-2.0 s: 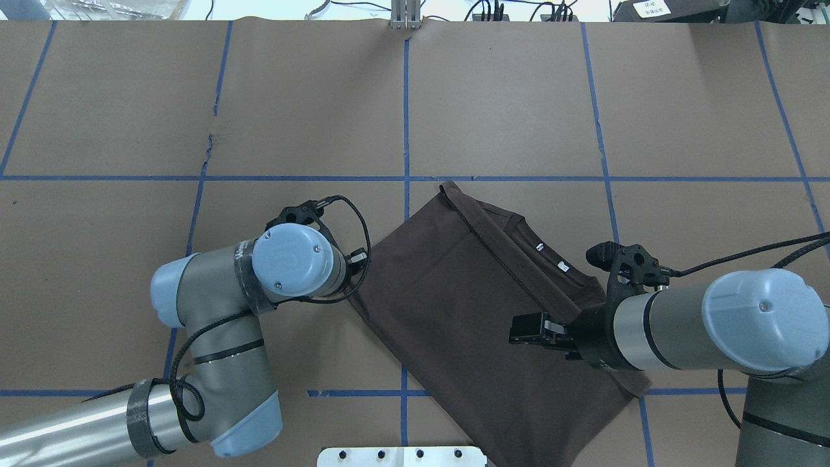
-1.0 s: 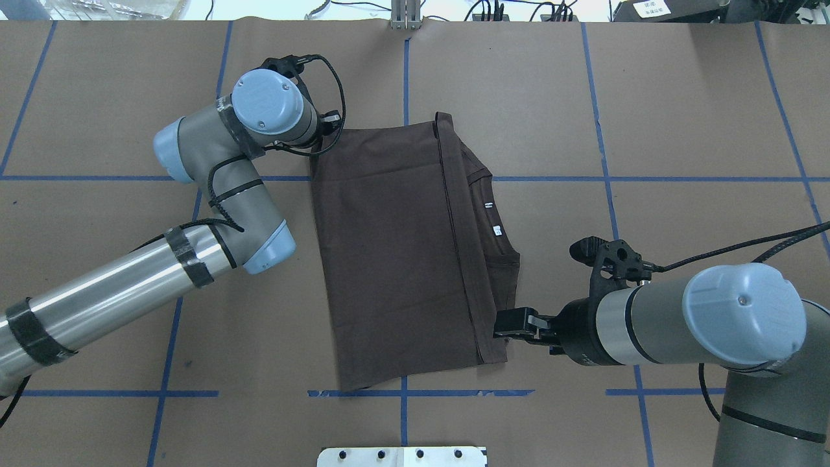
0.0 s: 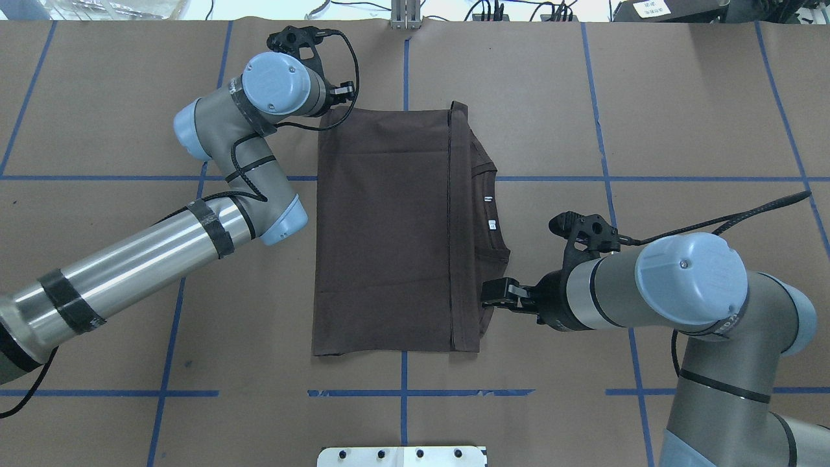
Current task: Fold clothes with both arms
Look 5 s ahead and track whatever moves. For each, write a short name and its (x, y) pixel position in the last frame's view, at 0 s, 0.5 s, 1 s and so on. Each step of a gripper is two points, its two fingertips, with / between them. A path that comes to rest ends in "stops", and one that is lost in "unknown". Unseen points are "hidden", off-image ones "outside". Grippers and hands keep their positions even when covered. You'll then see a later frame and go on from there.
robot's left gripper: (313, 104)/(341, 99) (285, 125)/(331, 118) (272, 134)/(321, 128) (269, 137)/(318, 131) (269, 137)/(318, 130) (272, 137)/(320, 130) (275, 138)/(324, 131) (285, 145)/(333, 136) (294, 193)/(342, 182) (309, 325)/(353, 301) (312, 368)/(355, 341)
robot's right gripper: (485, 303)/(535, 317) (464, 295)/(516, 302) (436, 294)/(486, 300) (436, 313)/(486, 317) (444, 320)/(494, 324) (455, 317)/(504, 319) (481, 310)/(531, 311) (534, 313)/(585, 311) (513, 295)/(567, 293) (478, 290)/(533, 289) (471, 289)/(527, 289)

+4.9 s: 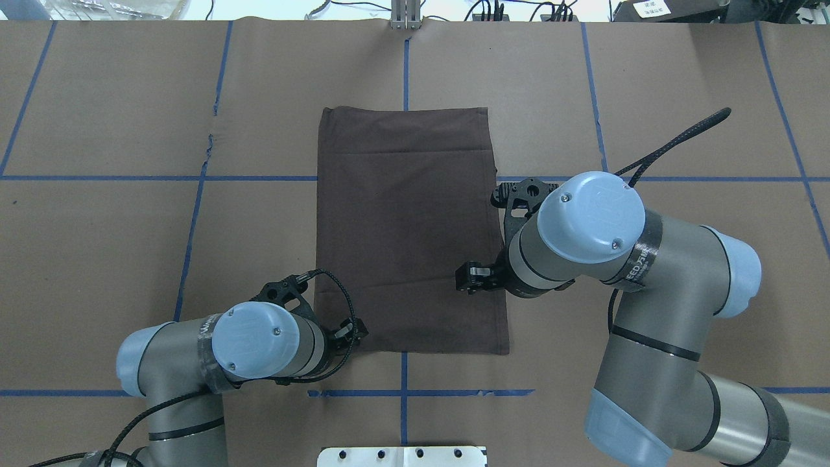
robot's left gripper: (312, 365)/(356, 339) (311, 365)/(351, 341) (307, 360)/(347, 335) (306, 356)/(345, 331) (306, 355)/(342, 332) (318, 348)/(335, 338) (328, 339)/(329, 338) (323, 327)/(325, 326) (323, 324)/(324, 324) (322, 320)/(323, 319) (322, 317)/(323, 317)
robot's right gripper: (472, 289)/(527, 289) (471, 288)/(527, 288) (472, 288)/(527, 288) (472, 288)/(527, 288) (473, 288)/(528, 288) (473, 288)/(528, 288) (474, 288)/(530, 290) (458, 304)/(508, 325) (451, 305)/(492, 337) (451, 314)/(491, 346) (453, 325)/(492, 356)

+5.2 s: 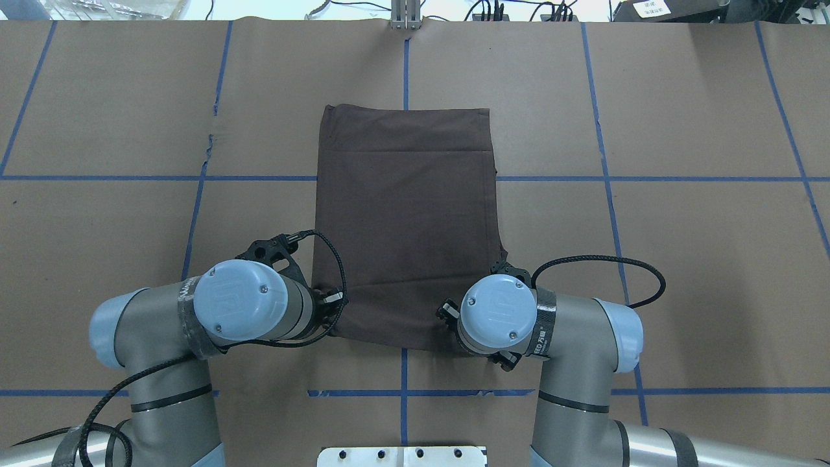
dark brown T-shirt: (409, 230) (409, 230) (409, 229) (409, 228) (408, 232) (403, 241) (400, 244) (398, 244) (395, 242) (393, 234) (393, 217)
robot's left gripper: (322, 317)/(323, 317) (322, 317)/(323, 316) (322, 317)/(323, 316) (321, 317)/(322, 316) (321, 317)/(322, 316) (316, 330)/(317, 330) (309, 389)/(310, 388) (306, 374)/(307, 373) (299, 281)/(300, 280) (309, 234)/(310, 234) (311, 184)/(312, 183)
robot's right gripper: (453, 326)/(492, 356) (456, 329)/(488, 354) (455, 328)/(486, 352) (461, 330)/(475, 341) (462, 329)/(464, 331) (453, 331)/(456, 333) (448, 357)/(451, 359) (448, 338)/(450, 340) (445, 255)/(448, 257) (428, 212)/(430, 213) (426, 170)/(428, 171)

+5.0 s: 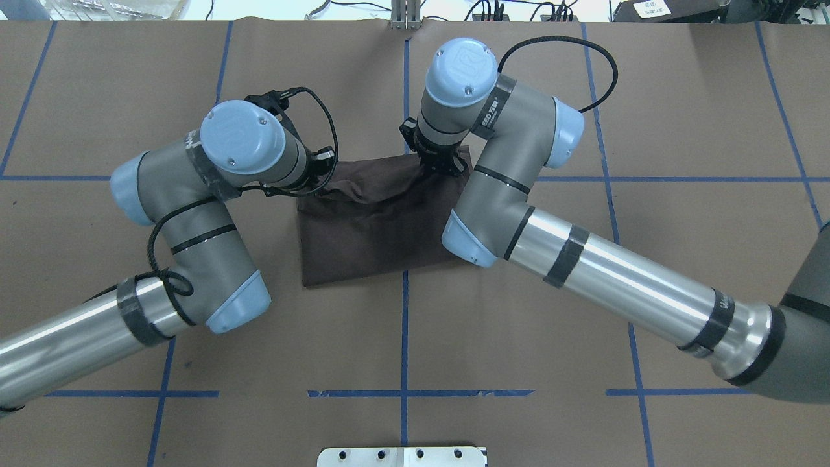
robot's left gripper: (311, 181)/(312, 180) (271, 128)/(303, 118) (230, 112)/(276, 102) (117, 90)/(168, 93) outside/(2, 85) outside outside outside outside outside outside
robot's right gripper: (425, 166)/(428, 169) (434, 106)/(459, 125) (472, 82)/(511, 105) (605, 76)/(650, 89) (778, 93)/(827, 93) outside outside outside outside stops

